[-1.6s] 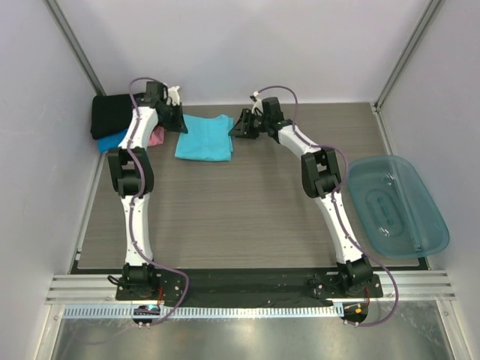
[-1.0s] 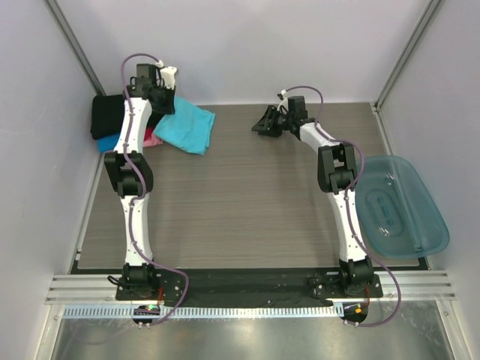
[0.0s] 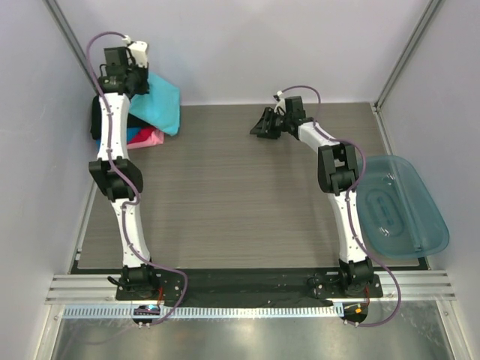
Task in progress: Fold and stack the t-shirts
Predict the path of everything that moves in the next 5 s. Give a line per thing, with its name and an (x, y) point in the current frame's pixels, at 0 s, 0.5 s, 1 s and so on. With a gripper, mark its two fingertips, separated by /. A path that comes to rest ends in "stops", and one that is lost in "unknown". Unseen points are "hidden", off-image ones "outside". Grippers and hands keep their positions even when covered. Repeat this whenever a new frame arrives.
turquoise folded t-shirt: (157, 103) (144, 104) (135, 104) (131, 105) (128, 109) stops
robot's left gripper: (148, 86)/(148, 86) (125, 78)/(125, 78) (114, 93)/(114, 93) (103, 85)/(106, 86) (135, 69)/(155, 78) (148, 92)/(159, 97) (156, 107)/(164, 111) (154, 109)/(159, 111) (155, 116)/(155, 116) (145, 107)/(145, 107) (136, 111)/(149, 118)
robot's right gripper: (250, 134)/(256, 136) (240, 139)/(246, 141) (241, 141)/(247, 143) (239, 142)/(246, 143) (240, 143)/(247, 145) (243, 143)/(250, 145) (247, 142)/(253, 144) (253, 139)/(260, 141) stops

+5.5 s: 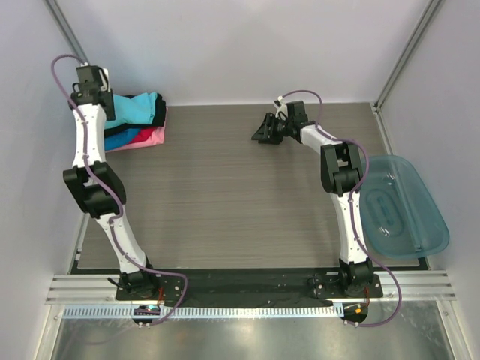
robot's left gripper: (98, 120)/(109, 119) (102, 134)/(110, 127) (104, 126)/(109, 121) (101, 122)/(108, 117) (102, 126)/(108, 124) (105, 130)/(106, 129) (102, 127)/(103, 126) (95, 128)/(103, 125) (101, 132)/(102, 132) (96, 128)/(98, 127) (104, 138)/(117, 130)

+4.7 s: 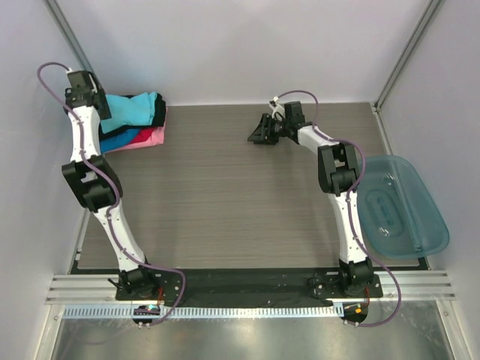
robot's left gripper: (84, 122)/(102, 118) (113, 132)/(124, 122) (128, 119)/(147, 118) (167, 118)/(184, 117) (149, 142)/(159, 130) (85, 118)/(97, 111) (91, 131)/(102, 125) (101, 135)/(108, 131) (105, 130)/(107, 129) (108, 129)/(108, 129) (107, 127)/(107, 127)
robot's right gripper: (248, 141)/(254, 143) (253, 146)/(260, 146) (264, 146)/(280, 143) (281, 144)/(301, 136) (276, 158)/(294, 146) (270, 158)/(288, 146) (266, 156)/(284, 145) (266, 156)/(284, 145) (266, 156)/(284, 145) (265, 155)/(283, 144) (263, 154)/(280, 143)

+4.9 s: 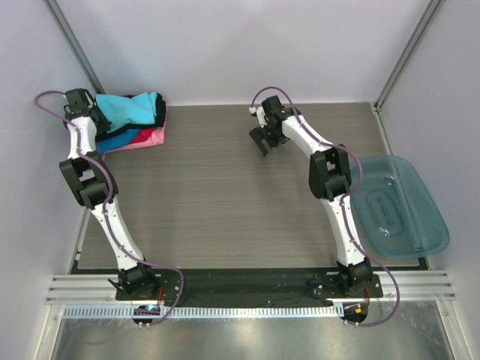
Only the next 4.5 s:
robot's left gripper: (108, 128)/(108, 128) (102, 129)/(108, 126) (106, 134)/(110, 131) (110, 129)/(111, 129) (111, 129)/(111, 129) (94, 126)/(94, 126) (92, 132)/(92, 132) (84, 132)/(84, 132) (85, 128)/(108, 123) (125, 99)/(151, 96)
robot's right gripper: (264, 155)/(281, 143) (261, 153)/(278, 142) (261, 154)/(278, 142) (260, 153)/(277, 142) (260, 153)/(278, 142) (260, 153)/(277, 141) (259, 153)/(276, 141) (259, 153)/(276, 141) (259, 153)/(277, 141) (266, 139)/(286, 128)

